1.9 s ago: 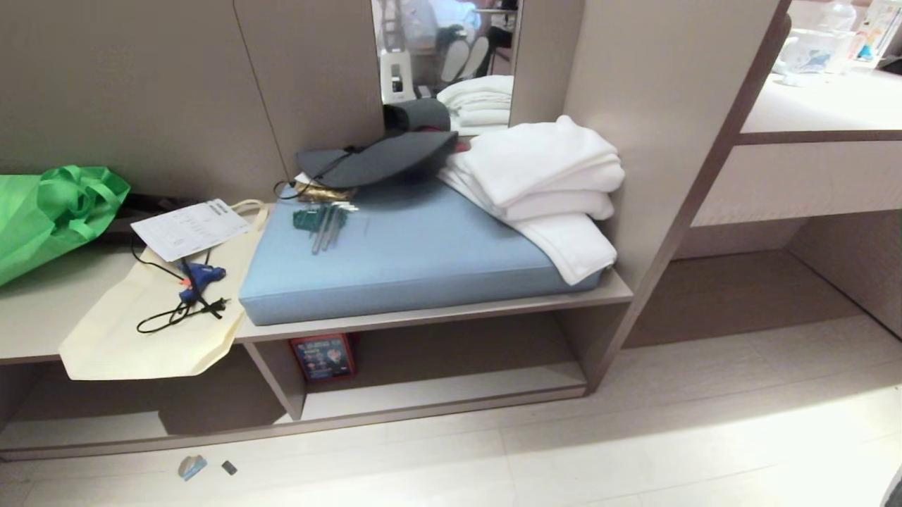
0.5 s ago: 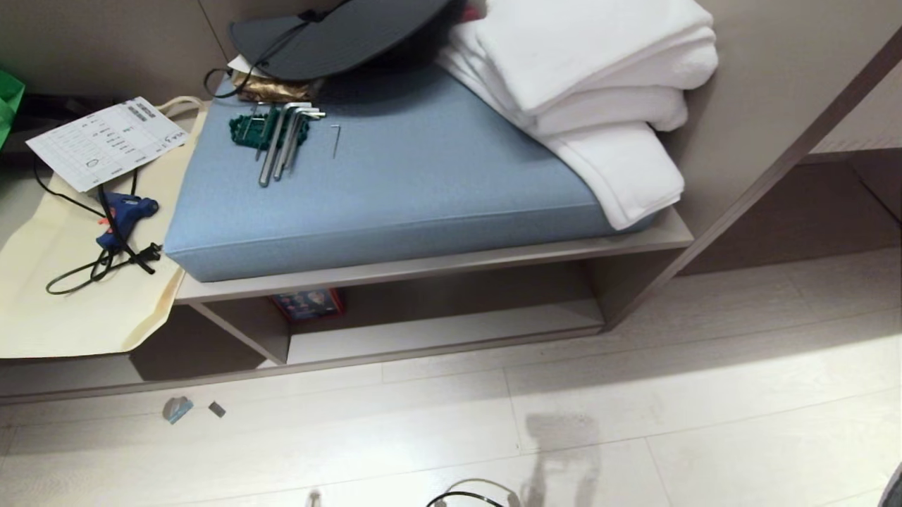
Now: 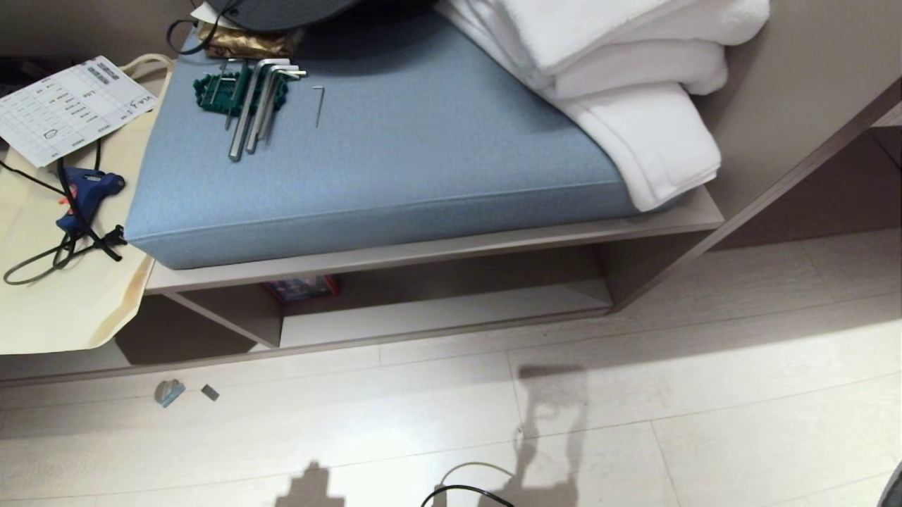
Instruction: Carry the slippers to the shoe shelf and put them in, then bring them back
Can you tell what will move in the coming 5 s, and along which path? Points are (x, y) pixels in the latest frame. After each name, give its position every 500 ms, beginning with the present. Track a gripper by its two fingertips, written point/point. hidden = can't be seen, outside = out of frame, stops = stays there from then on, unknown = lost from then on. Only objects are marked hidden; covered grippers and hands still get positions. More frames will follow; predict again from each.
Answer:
dark slipper: hidden hidden hidden hidden hidden hidden hidden (805, 389) (707, 322) (682, 307) (665, 291)
dark slipper: hidden hidden hidden hidden hidden hidden hidden (843, 330) (758, 284) (738, 277) (720, 263)
robot's right gripper: outside outside outside outside outside outside (901, 499)/outside (770, 346)/(772, 345) (707, 276)/(710, 275) (693, 286)/(696, 286) (680, 261)/(682, 261)

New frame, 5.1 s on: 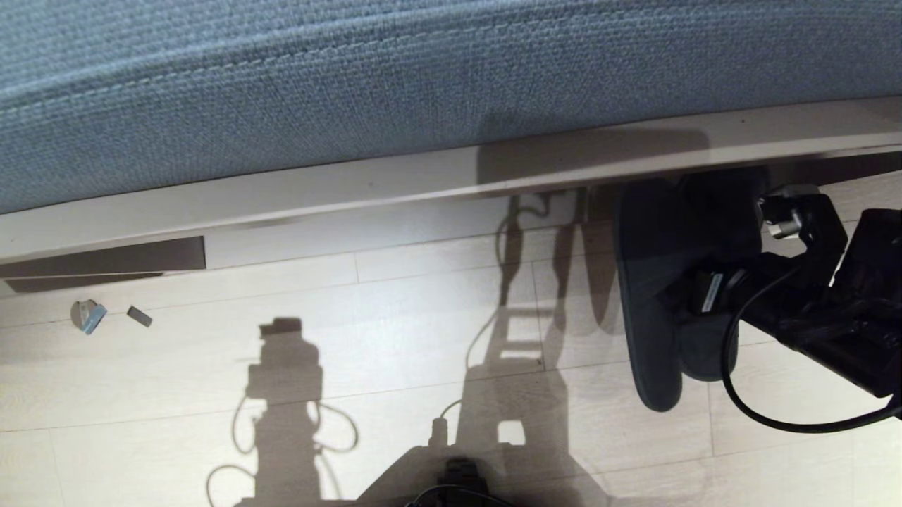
dark slipper: (662, 287) (644, 242) (625, 207) (612, 180) (604, 166) (594, 164) (582, 169) stops
dark slipper: (717, 259) (694, 222) (671, 189) (655, 162) (650, 148) (650, 143) (653, 142) (664, 150) (661, 159) (659, 165) (658, 166)
robot's right gripper: (677, 260)/(680, 260) (663, 219)/(666, 219) (642, 179)/(645, 179) (626, 147)/(628, 147) (621, 136)/(623, 136) (609, 132)/(625, 128) (599, 132)/(635, 124) (602, 151)/(645, 140) (600, 190)/(651, 175) (623, 241)/(677, 220) (748, 258)/(765, 250)

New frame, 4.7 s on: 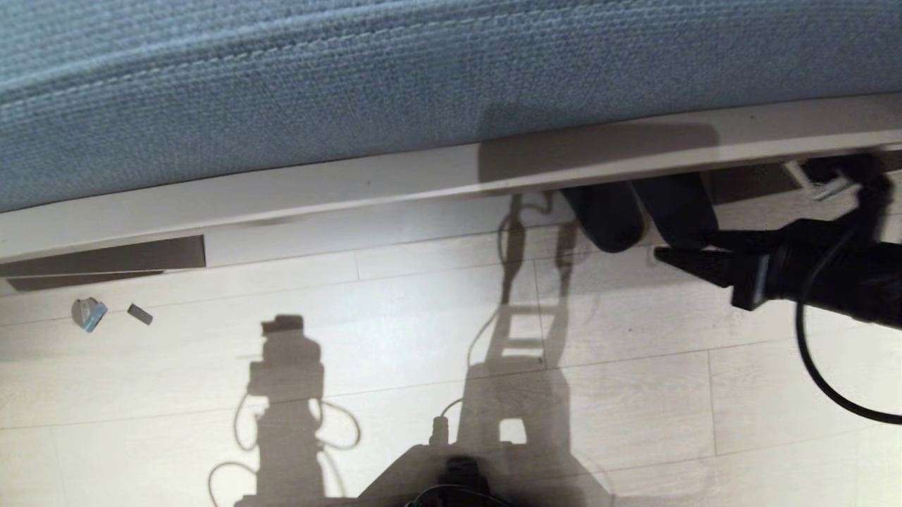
robot's right gripper: (665, 254)/(701, 238) (819, 304)/(821, 303) outside outside outside outside outside outside outside outside outside

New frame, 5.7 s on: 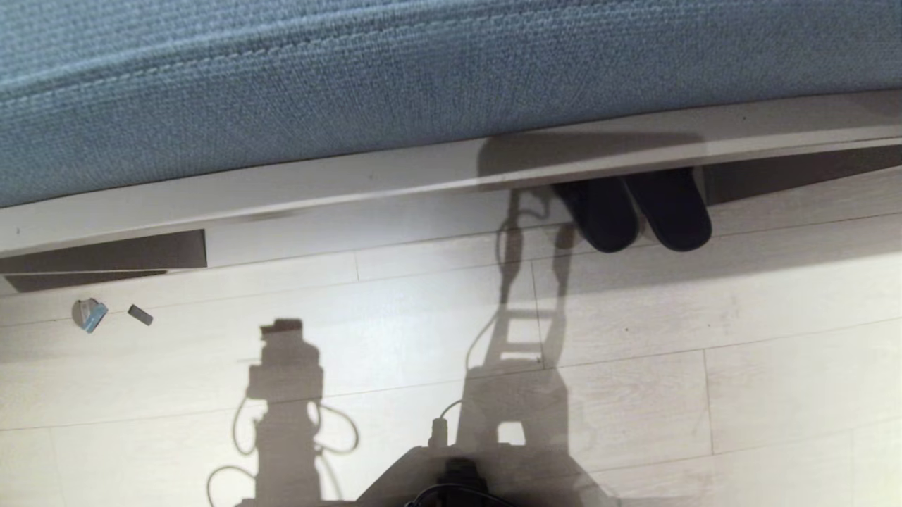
dark slipper: (582, 166) (582, 112) (582, 101) stops
dark slipper: (658, 163) (658, 108) (658, 97) stops
robot's right gripper: outside outside outside outside outside outside (768, 264)/(770, 264) (691, 203)/(728, 195) (649, 145)/(703, 134) (610, 122)/(667, 109) (600, 100)/(660, 88)

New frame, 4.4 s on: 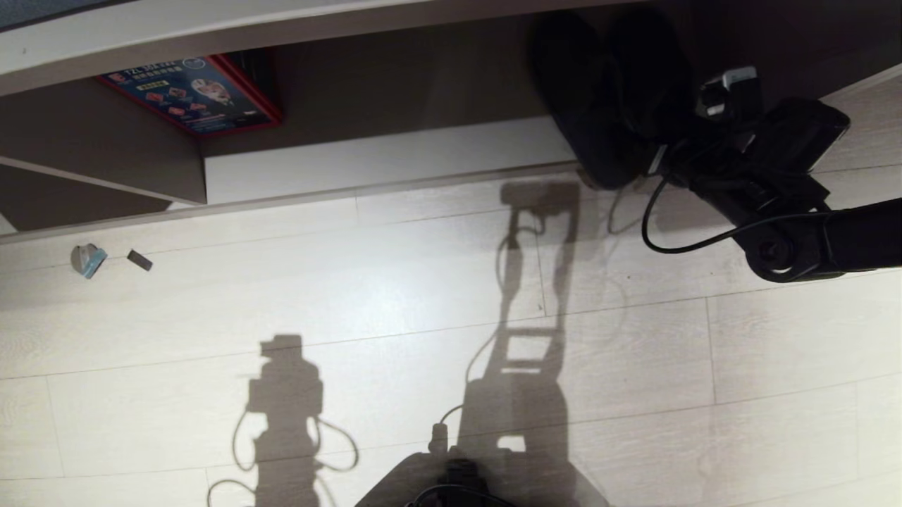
dark slipper: (582, 101) (582, 101) (582, 101) (573, 107) (580, 111) (607, 162) (638, 220) (810, 245) hidden (877, 420) (872, 441)
dark slipper: (658, 97) (658, 97) (653, 97) (639, 101) (646, 110) (684, 160) (727, 217) hidden hidden hidden hidden
robot's right gripper: (617, 125)/(674, 113) (602, 105)/(661, 93) (586, 96)/(643, 86) (591, 99)/(621, 94) (607, 98)/(609, 97) (617, 132)/(619, 131) (665, 197)/(667, 196) (850, 253)/(853, 252) outside outside outside

